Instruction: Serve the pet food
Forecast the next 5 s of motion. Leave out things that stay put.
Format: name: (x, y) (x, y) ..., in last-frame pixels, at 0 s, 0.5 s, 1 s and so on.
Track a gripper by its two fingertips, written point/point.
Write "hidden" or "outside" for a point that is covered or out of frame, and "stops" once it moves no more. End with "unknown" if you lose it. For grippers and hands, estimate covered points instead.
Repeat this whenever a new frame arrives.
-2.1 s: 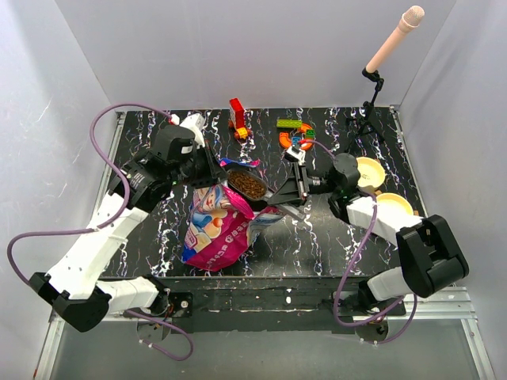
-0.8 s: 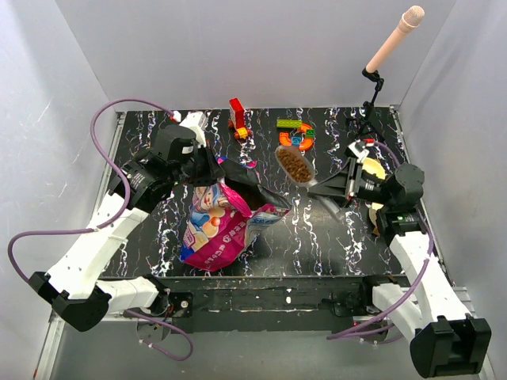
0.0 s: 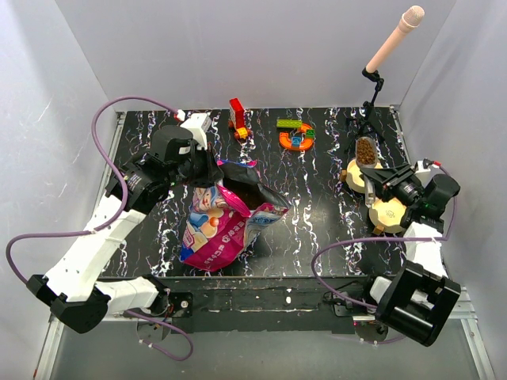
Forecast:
clear plastic scoop: (367, 165) (370, 182) (368, 185) (371, 184) (373, 181) (376, 178) (381, 174) (352, 184) (292, 187) (268, 185) (272, 189)
robot's left gripper: (222, 174)/(224, 174) (221, 174)/(223, 174) (220, 173)/(223, 174) (220, 173)/(222, 174) (220, 174)/(222, 174) (220, 174)/(222, 174) (220, 173)/(222, 174) (221, 174)/(223, 174) (224, 176)/(226, 176) (232, 180)/(234, 180) (248, 173)/(250, 173)
robot's right gripper: (363, 169)/(362, 173) (366, 184)/(365, 188) (365, 188)/(365, 192) (369, 188)/(369, 193) (370, 181)/(371, 187) (373, 176)/(374, 181) (376, 171)/(377, 177) (360, 189)/(363, 194) (299, 211)/(302, 212) (247, 187)/(252, 188) (278, 209)/(283, 207)

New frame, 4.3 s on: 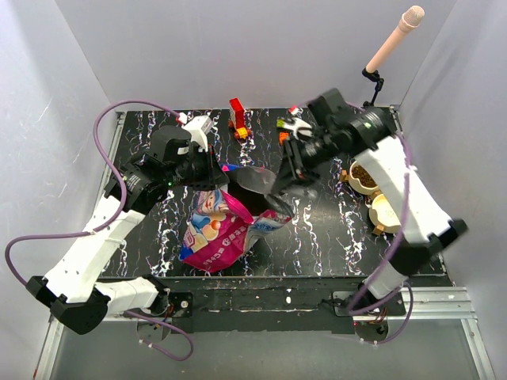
pink pet food bag: (231, 220) (234, 221) (238, 221) (240, 221) (245, 220) (251, 219) (256, 217) (257, 214) (254, 211) stops
clear plastic scoop: (266, 184) (270, 187) (274, 191) hidden hidden hidden (271, 177) (265, 169) (259, 162) (255, 158) (273, 178)
robot's left gripper: (228, 179)/(230, 179) (240, 180)/(242, 179) (261, 174)/(262, 174) (265, 182)/(267, 181) (266, 186)/(268, 186) (262, 173)/(264, 173) (253, 173)/(255, 173) stops
robot's right gripper: (272, 192)/(277, 194) (263, 204)/(269, 203) (266, 214)/(271, 212) (243, 224)/(247, 224) (238, 219)/(240, 221) (264, 210)/(266, 211) (262, 207)/(266, 208) (255, 194)/(260, 195) (248, 190)/(253, 192) (247, 191)/(252, 193) (249, 185)/(254, 189)

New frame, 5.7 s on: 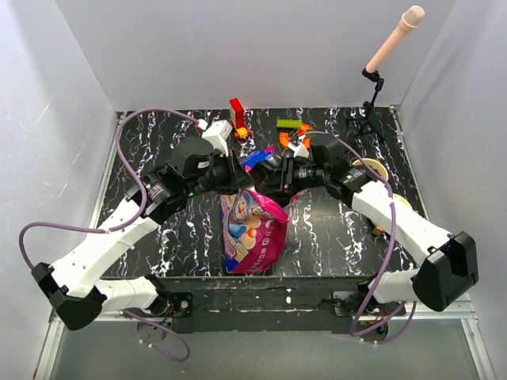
pink pet food bag: (257, 216) (256, 217) (255, 216) (256, 217) (256, 219) (257, 220) (250, 220) (240, 218) (235, 217) stops
clear plastic scoop: (273, 178) (271, 185) (275, 185) hidden hidden hidden hidden (265, 177) (264, 181) (266, 187) (265, 192)
robot's left gripper: (251, 179)/(253, 179) (248, 180)/(250, 180) (244, 180)/(246, 180) (245, 181)/(247, 181) (277, 179)/(279, 179) (287, 180)/(289, 180) (278, 182)/(280, 181) (252, 175)/(254, 174) (239, 177)/(241, 177) (227, 180)/(229, 179) (225, 180)/(228, 180)
robot's right gripper: (258, 193)/(261, 196) (266, 191)/(269, 194) (279, 193)/(281, 196) (282, 199)/(284, 201) (296, 214)/(301, 216) (283, 213)/(288, 215) (251, 206)/(255, 209) (253, 193)/(255, 195) (265, 189)/(267, 191) (270, 196)/(272, 199) (269, 202)/(272, 204)

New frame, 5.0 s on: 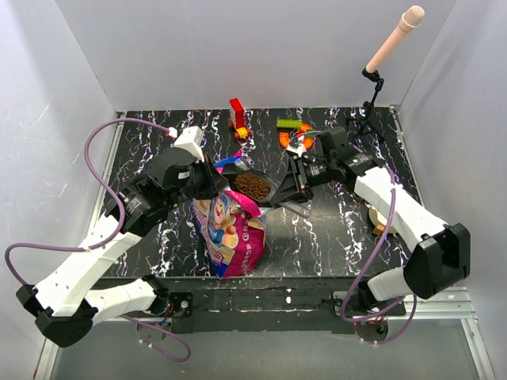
clear plastic scoop: (265, 192) (263, 193) (270, 198) (269, 198) (268, 194) (287, 187) (318, 176) (350, 171) (376, 187) (381, 202) (384, 211)
robot's right gripper: (270, 202)/(272, 205) (268, 203)/(270, 205) (276, 209)/(277, 211) (276, 211)/(277, 212) (272, 203)/(272, 205) (284, 198)/(284, 200) (308, 176)/(308, 179) (344, 178)/(343, 181) (368, 191)/(367, 195) (372, 204)/(371, 207) (376, 211)/(374, 215)

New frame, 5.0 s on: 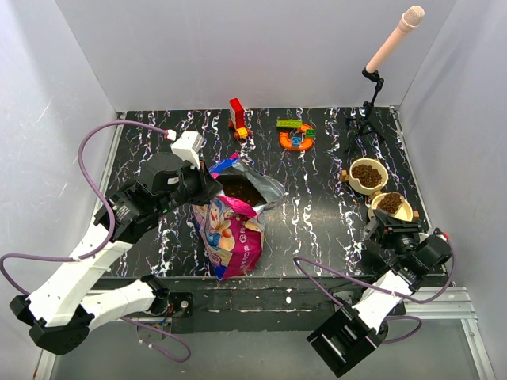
clear plastic scoop: (384, 211) (383, 216) (383, 218) (387, 215) (392, 211) (397, 207) (396, 206) (379, 208) (322, 206) (326, 202) (332, 210)
robot's left gripper: (221, 186)/(223, 186) (221, 186)/(223, 186) (221, 185)/(223, 186) (221, 185)/(223, 186) (221, 185)/(223, 185) (221, 185)/(223, 185) (221, 185)/(223, 185) (220, 185)/(222, 186) (214, 188)/(216, 188) (209, 187)/(211, 187) (209, 188)/(211, 188)
robot's right gripper: (376, 211)/(374, 215) (376, 214)/(374, 218) (378, 214)/(376, 220) (389, 209)/(387, 215) (393, 205)/(391, 211) (395, 198)/(392, 204) (394, 197)/(391, 203) (374, 201)/(373, 207) (317, 213)/(322, 215) (323, 208)/(330, 207) (310, 189)/(333, 195)

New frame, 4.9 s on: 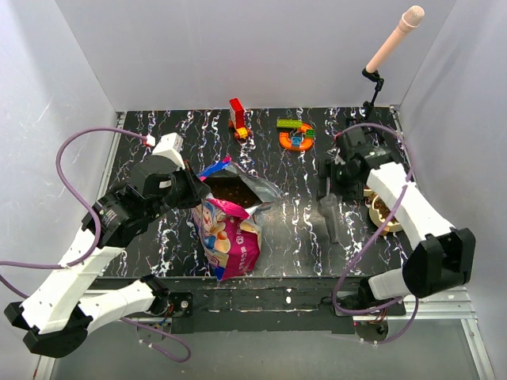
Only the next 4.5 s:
robot's left gripper: (208, 188)/(210, 188) (213, 186)/(215, 186) (209, 188)/(212, 188) (200, 154)/(220, 158) (208, 156)/(221, 160) (223, 143)/(226, 143) (239, 147)/(241, 148) (248, 153)/(250, 153) (256, 157)/(258, 157) (230, 163)/(248, 169)
robot's right gripper: (318, 199)/(341, 200) (262, 202)/(279, 219) (245, 209)/(251, 213) (241, 208)/(241, 208) (244, 208)/(244, 208) (237, 218)/(237, 218) (250, 218)/(270, 207) (277, 135)/(289, 142) (255, 157)/(266, 172) (256, 159)/(256, 159)

